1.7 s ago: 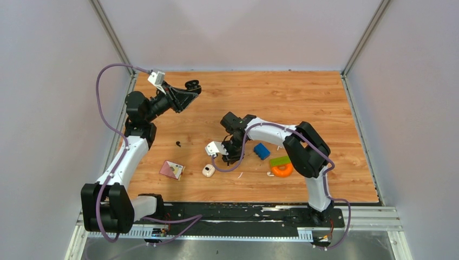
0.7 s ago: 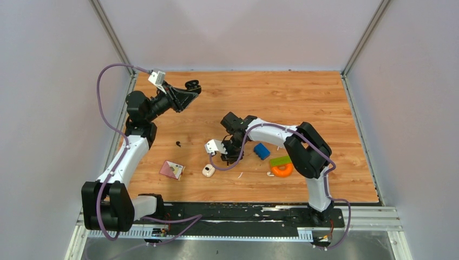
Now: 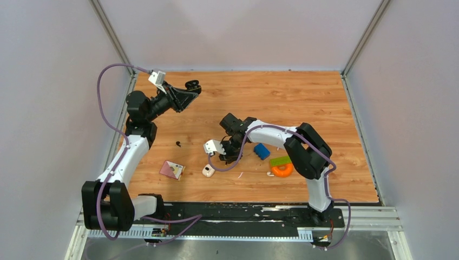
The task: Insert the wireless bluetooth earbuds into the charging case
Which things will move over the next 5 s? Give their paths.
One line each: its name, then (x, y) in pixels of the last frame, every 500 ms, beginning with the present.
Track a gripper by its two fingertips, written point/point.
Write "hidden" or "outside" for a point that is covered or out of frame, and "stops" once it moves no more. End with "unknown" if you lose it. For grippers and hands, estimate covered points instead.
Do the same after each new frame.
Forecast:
black charging case: (193, 87) (198, 94) (206, 103) (214, 111) (219, 114) (217, 111) stops
robot's left gripper: (194, 92)/(196, 93) (196, 96)/(198, 97) (207, 110)/(209, 111) (219, 124)/(220, 126) (219, 120)/(220, 122) (217, 115)/(219, 118) stops
robot's right gripper: (229, 163)/(227, 160) (233, 154)/(232, 151) (233, 126)/(231, 122) (229, 116)/(227, 113) (228, 109)/(226, 106) (228, 109)/(226, 107) (228, 108)/(226, 106) (230, 105)/(228, 102) (226, 105)/(224, 102) stops

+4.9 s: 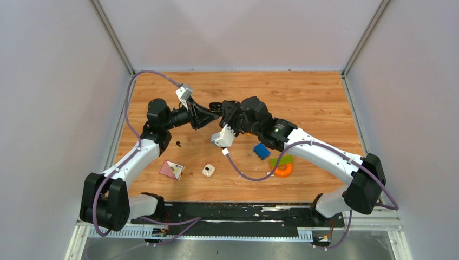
black charging case: (216, 108) (216, 108) (215, 108) (215, 107) (215, 106) (215, 106) (215, 106) (209, 108) (202, 102) (196, 100) (193, 99)
black earbud: hidden hidden hidden hidden hidden hidden hidden (229, 137) (237, 140) stops
robot's left gripper: (216, 113)/(218, 115) (216, 113)/(218, 115) (216, 112)/(217, 115) (216, 112)/(218, 114) (216, 111)/(218, 113) (216, 111)/(218, 113) (215, 110)/(217, 111) (209, 113)/(211, 114) (201, 105)/(204, 106) (195, 105)/(198, 107) (193, 104)/(196, 106)
robot's right gripper: (225, 105)/(223, 103) (223, 106)/(221, 104) (226, 102)/(224, 100) (225, 103)/(223, 101) (224, 104)/(222, 102) (225, 100)/(223, 99) (225, 100)/(223, 98) (238, 121)/(236, 119) (233, 130)/(234, 127) (237, 139)/(240, 134) (234, 141)/(238, 135)

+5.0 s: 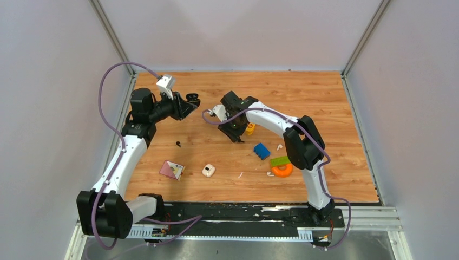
black charging case: (193, 99) (192, 99) (192, 100) (192, 99) (193, 98) (203, 97) (211, 100) stops
black earbud: (240, 141) (240, 141) (240, 141) (240, 141) (239, 140) (234, 112) (218, 98) (213, 98) stops
robot's left gripper: (193, 104)/(196, 106) (193, 104)/(196, 105) (192, 105)/(195, 106) (192, 104)/(195, 105) (193, 104)/(196, 105) (203, 102)/(205, 104) (212, 104)/(212, 108) stops
robot's right gripper: (234, 141)/(238, 135) (236, 142)/(239, 137) (237, 142)/(240, 137) (238, 142)/(240, 139) (237, 139)/(238, 137) (230, 106)/(230, 103) (217, 95)/(217, 93) (214, 96)/(214, 93) (212, 96)/(212, 93) (212, 96)/(212, 93) (212, 90)/(212, 87)

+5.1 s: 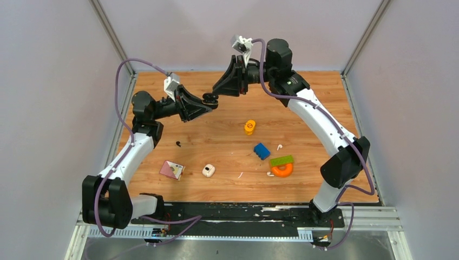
robot's right gripper: (212, 91)/(212, 88) (212, 99)/(212, 97) (213, 102)/(213, 100) (213, 103)/(213, 100) (213, 100)/(212, 95) (215, 96)/(216, 91) (215, 101)/(219, 92) (213, 101)/(218, 92) (217, 102)/(220, 93) (221, 99)/(221, 96) (217, 103)/(217, 97)

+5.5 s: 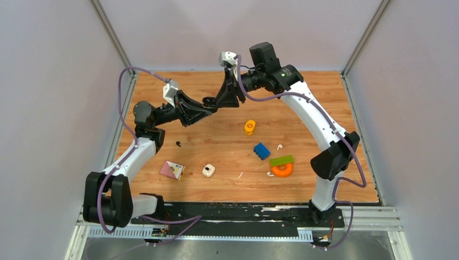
black charging case: (210, 104) (210, 104) (209, 99) (194, 74) (194, 79) (194, 82) (194, 84) (194, 84) (194, 81) (194, 79) (194, 77)
black earbud: (212, 102) (212, 102) (212, 97) (196, 72) (196, 77) (196, 79) (196, 82) (196, 81) (196, 79) (196, 77) (196, 75)
black earbud: (178, 144) (178, 144) (178, 144) (178, 144) (178, 144) (178, 144) hidden hidden (209, 152) (209, 152) hidden
robot's left gripper: (211, 108)/(212, 111) (211, 109)/(212, 112) (210, 105)/(211, 107) (195, 78)/(196, 81) (195, 85)/(196, 87) (194, 86)/(196, 89) (194, 89)/(196, 92) (194, 88)/(196, 91) (195, 85)/(196, 88) stops
robot's right gripper: (215, 106)/(215, 100) (215, 108)/(214, 102) (229, 90)/(230, 83) (218, 115)/(220, 110) (190, 130)/(193, 123) (173, 141)/(177, 134) (176, 141)/(179, 136) (190, 146)/(193, 140) (208, 148)/(211, 142) (209, 141)/(215, 129) (205, 152)/(210, 143)

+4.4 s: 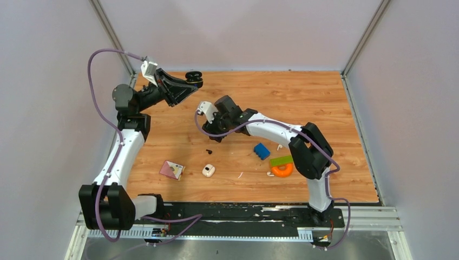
robot's right gripper: (210, 138)/(215, 129) (204, 152)/(210, 142) (209, 150)/(213, 141) (214, 153)/(218, 143) (223, 153)/(227, 143) (225, 155)/(228, 144) (225, 155)/(229, 146) (225, 153)/(228, 147) (227, 151)/(229, 145) stops

